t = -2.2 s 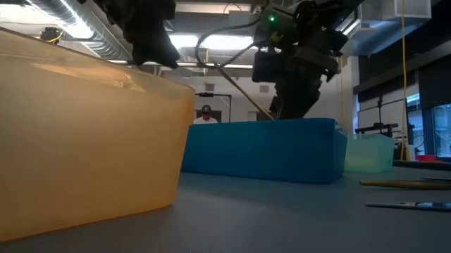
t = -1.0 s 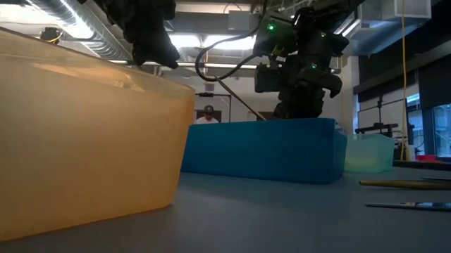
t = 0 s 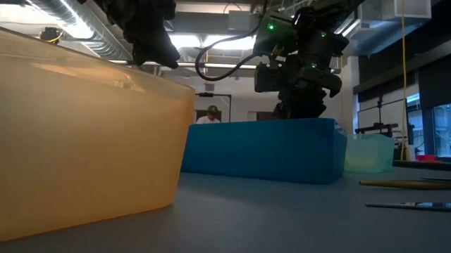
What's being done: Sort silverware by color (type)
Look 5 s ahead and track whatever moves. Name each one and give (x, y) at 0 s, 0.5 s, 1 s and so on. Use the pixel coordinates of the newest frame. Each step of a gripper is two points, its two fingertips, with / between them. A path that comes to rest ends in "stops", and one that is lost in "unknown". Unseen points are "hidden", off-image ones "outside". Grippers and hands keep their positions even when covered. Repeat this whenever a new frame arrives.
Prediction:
robot's left gripper: (177, 67)/(178, 60) (177, 67)/(178, 60) (176, 68)/(177, 61) (177, 74)/(180, 68) (174, 84)/(179, 80) (168, 90)/(174, 86) (151, 100)/(158, 97) (141, 109)/(149, 107) (134, 139)/(142, 139) (129, 152)/(136, 153) (129, 152)/(136, 153)
robot's right gripper: (288, 148)/(283, 151) (288, 148)/(283, 151) (288, 148)/(283, 151) (291, 142)/(286, 147) (287, 90)/(281, 99) (294, 37)/(287, 50) (302, 11)/(295, 26) stops

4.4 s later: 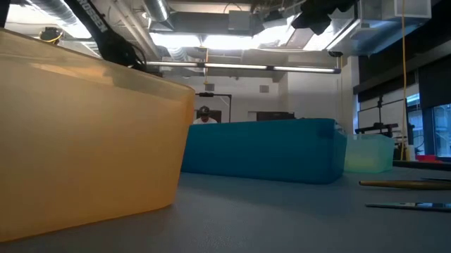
robot's left gripper: (129, 152)/(137, 152) (129, 152)/(136, 153) (127, 160)/(134, 161) (128, 161)/(132, 161) (130, 161)/(132, 162) (131, 160)/(132, 160) (141, 138)/(142, 138) (159, 105)/(160, 104) (176, 73)/(177, 71) (166, 40)/(165, 37) outside

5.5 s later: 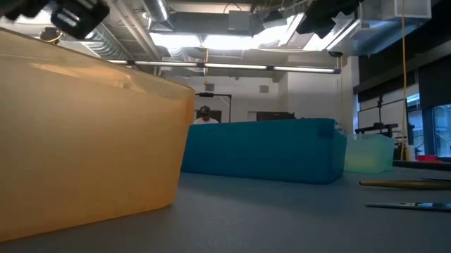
orange plastic bin: (88, 137) (83, 138) (80, 138) stops
robot's left gripper: outside outside outside outside (25, 152)/outside (26, 152)/outside (39, 104)/outside (63, 56)/(21, 25) (74, 52)/(37, 20) (81, 54)/(47, 24) (78, 53)/(43, 23)
robot's right gripper: (308, 17)/(299, 32) (308, 17)/(299, 32) (308, 17)/(299, 32) (308, 17)/(299, 32) (308, 17)/(299, 32) (311, 12)/(301, 28) outside/(321, 1) outside outside outside outside

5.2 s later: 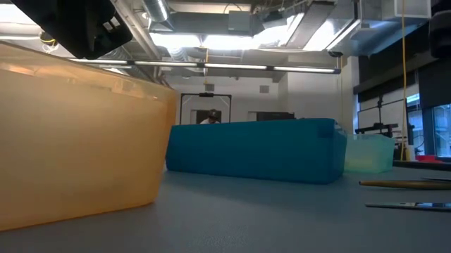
silver knife: (427, 205) (427, 205) (428, 206) (428, 206) (428, 206) (426, 205) (414, 177) (387, 109) (361, 40) (342, 17) (329, 23)
robot's left gripper: (78, 54)/(42, 24) (81, 53)/(41, 27) (82, 55)/(42, 29) (82, 54)/(42, 29) (82, 54)/(42, 29) (82, 54)/(42, 29) (91, 55)/(54, 31) (96, 56)/(62, 34) (151, 60)/(129, 50) (198, 63)/(190, 57) (245, 38)/(247, 29)
robot's right gripper: outside outside outside outside outside outside outside outside (362, 6)/(360, 6) outside outside

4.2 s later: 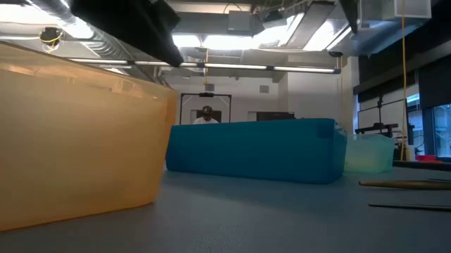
silver knife: (350, 13) (337, 19) (324, 26) (311, 32) (297, 32) (283, 32) (270, 34) (262, 39) stops
robot's left gripper: (176, 64)/(162, 57) (220, 53)/(216, 46) (256, 27)/(260, 17) (263, 22)/(268, 11) (264, 21)/(269, 10) (267, 12)/(272, 1) (268, 1)/outside (268, 0)/outside outside outside outside
robot's right gripper: outside outside outside outside (305, 12)/(305, 12) (282, 25)/(282, 26) (264, 35)/(264, 35) (259, 23)/(259, 23) (259, 24)/(259, 24) (259, 26)/(259, 26) (259, 27)/(258, 28)

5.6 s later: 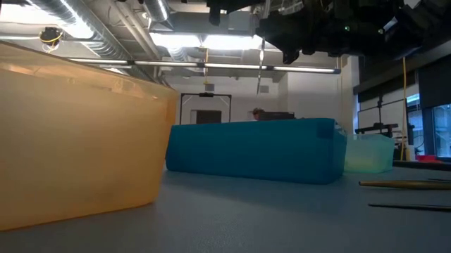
silver knife: (264, 39) (262, 37) (227, 11) hidden hidden (102, 66) hidden hidden hidden hidden hidden
robot's left gripper: outside outside outside outside outside (70, 81)/(63, 75) (61, 124)/(52, 121) (63, 126)/(44, 118) (70, 128)/(40, 116) (80, 109)/(57, 90) (137, 38)/(128, 18)
robot's right gripper: (260, 26)/(256, 32) (267, 14)/(259, 27) (292, 10)/(281, 25) (298, 6)/(289, 20) stops

